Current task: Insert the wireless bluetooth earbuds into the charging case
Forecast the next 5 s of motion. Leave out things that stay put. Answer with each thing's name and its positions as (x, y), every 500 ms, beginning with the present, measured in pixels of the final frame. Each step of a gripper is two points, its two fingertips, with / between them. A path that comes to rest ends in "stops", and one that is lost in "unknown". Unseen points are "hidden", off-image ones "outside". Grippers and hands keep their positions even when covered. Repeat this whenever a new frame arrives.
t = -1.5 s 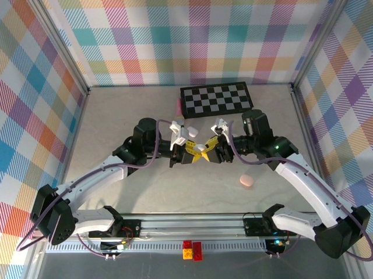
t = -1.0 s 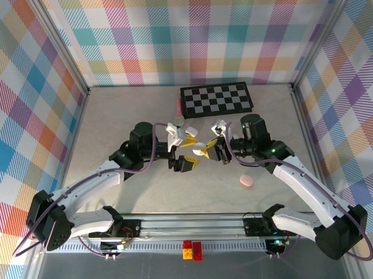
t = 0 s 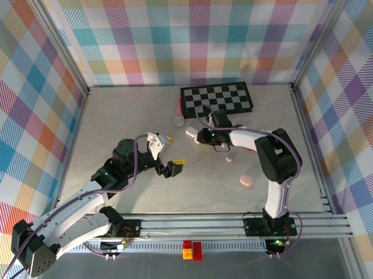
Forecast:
pink charging case: (247, 181) (247, 181) (247, 181) (243, 188) (242, 189) (242, 189) hidden (214, 159) (207, 159) (201, 162) (200, 163)
robot's left gripper: (173, 142)/(185, 160) (178, 144)/(190, 161) (183, 142)/(194, 159) (181, 140)/(194, 157) (181, 139)/(193, 156) (181, 139)/(193, 156) (181, 139)/(193, 156) (184, 143)/(194, 162) (195, 154)/(196, 172) (201, 160)/(200, 174) (201, 163)/(200, 170)
robot's right gripper: (198, 139)/(202, 140) (207, 140)/(223, 141) (231, 167)/(248, 172) (232, 180)/(246, 186) (235, 190)/(249, 193) (236, 189)/(248, 191) (235, 188)/(243, 189) (217, 171)/(223, 167) (208, 167)/(210, 160) (203, 170)/(204, 163) (203, 172)/(204, 165)

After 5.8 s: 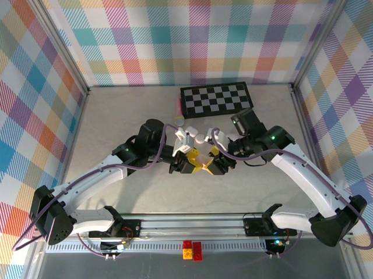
pink charging case: (202, 161) (203, 162) (204, 161) (205, 158) (206, 153) (206, 148) (206, 150) (206, 152) (205, 152) (204, 148) (200, 141)
robot's left gripper: (202, 160)/(201, 167) (201, 162)/(201, 168) (202, 162)/(201, 168) (202, 160)/(202, 166) (202, 153)/(203, 169) (202, 148)/(206, 164) (204, 151)/(206, 162) (205, 153)/(206, 162) (205, 154)/(206, 161) (205, 150)/(206, 156) (198, 143)/(200, 149)
robot's right gripper: (206, 167)/(210, 155) (210, 161)/(215, 149) (209, 157)/(214, 147) (210, 154)/(210, 154) (213, 148)/(213, 148) (211, 143)/(211, 142) (210, 146)/(210, 145) (209, 147)/(209, 146) (209, 146)/(209, 146) (209, 148)/(214, 132) (229, 136)/(239, 135)

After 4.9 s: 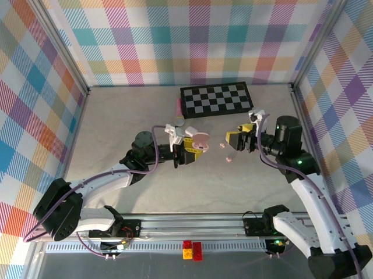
pink earbud: (229, 159) (229, 159) (229, 159) (227, 158) (226, 157) (226, 157) (225, 149) (219, 141) (211, 137) (204, 134) (202, 135)
robot's left gripper: (199, 145)/(201, 151) (198, 142)/(200, 148) (198, 142)/(200, 148) (198, 142)/(200, 148) (198, 142)/(200, 148) (198, 142)/(200, 148) (197, 142)/(199, 148) (195, 138)/(198, 144) (196, 138)/(199, 144) stops
robot's right gripper: (227, 134)/(237, 128) (229, 153)/(236, 159) (229, 156)/(233, 162) (227, 155)/(230, 159) (226, 155)/(229, 158) (226, 156)/(228, 158) (228, 148)/(231, 149) (217, 138)/(220, 136) (206, 138)/(208, 135) (205, 138)/(207, 136) (204, 141)/(206, 139)

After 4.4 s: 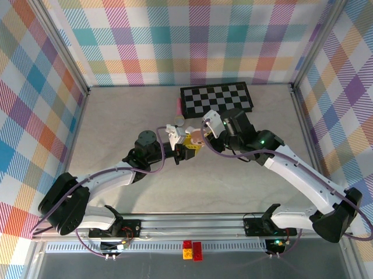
pink charging case: (198, 138) (198, 138) (198, 138) (198, 138) (198, 138) (198, 138) (198, 138) (198, 138) (196, 136) (190, 131) (185, 129)
pink earbud: (205, 134) (203, 135) (200, 136) (198, 137) (198, 138) (198, 138) (198, 138) (198, 138) (197, 138) (193, 135) (189, 133)
robot's left gripper: (196, 140)/(199, 146) (196, 141)/(199, 147) (197, 141)/(199, 147) (197, 141)/(199, 147) (197, 141)/(199, 147) (197, 141)/(199, 147) (197, 141)/(199, 147) (196, 140)/(199, 146) (196, 140)/(199, 146) (189, 135)/(192, 141) (184, 133)/(187, 139)
robot's right gripper: (205, 138)/(208, 135) (204, 140)/(206, 138) (202, 141)/(204, 138) (203, 142)/(205, 139) (203, 142)/(205, 140) (202, 143)/(205, 139) (203, 141)/(205, 139) (202, 143)/(206, 139) (204, 142)/(211, 134) (223, 135)/(233, 133) (218, 144)/(228, 145)

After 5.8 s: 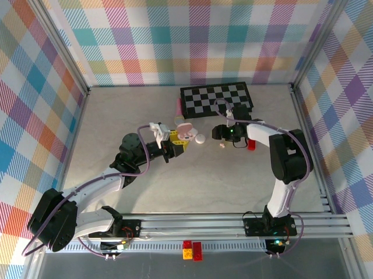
pink charging case: (185, 132) (185, 132) (186, 133) (186, 133) (186, 133) (186, 133) (186, 130) (188, 127) (190, 124) stops
robot's left gripper: (184, 135)/(187, 141) (184, 136)/(187, 141) (185, 136)/(188, 142) (185, 136)/(188, 142) (185, 136)/(188, 142) (185, 136)/(188, 142) (185, 132)/(189, 138) (189, 127)/(194, 133) stops
robot's right gripper: (214, 136)/(224, 137) (213, 141)/(222, 141) (216, 146)/(222, 146) (217, 146)/(222, 147) (219, 145)/(222, 146) (220, 145)/(222, 145) (220, 137)/(222, 137) (206, 126)/(209, 125) (190, 125)/(193, 124) (186, 123)/(189, 122) (186, 124)/(188, 123)

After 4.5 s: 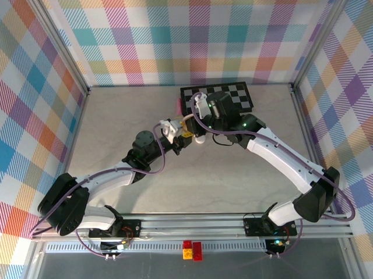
pink charging case: (189, 123) (188, 123) (188, 122) (189, 122) (190, 121) (190, 121) (190, 121) (189, 121) (192, 126) (200, 140) (209, 154)
robot's left gripper: (189, 126)/(194, 131) (188, 125)/(193, 131) (188, 124)/(193, 129) (189, 124)/(194, 130) (189, 125)/(194, 130) (189, 124)/(194, 130) (190, 122)/(195, 128) (190, 119)/(195, 125) (189, 119)/(195, 127) (182, 128)/(194, 146) (182, 140)/(193, 159)
robot's right gripper: (186, 123)/(189, 122) (186, 124)/(188, 123) (184, 125)/(190, 122) (190, 122)/(200, 117) (190, 105)/(203, 103) (196, 114)/(209, 112) (194, 118)/(202, 123) (190, 116)/(194, 123) (190, 119)/(191, 121) (204, 130)/(206, 132) (210, 152)/(212, 155)

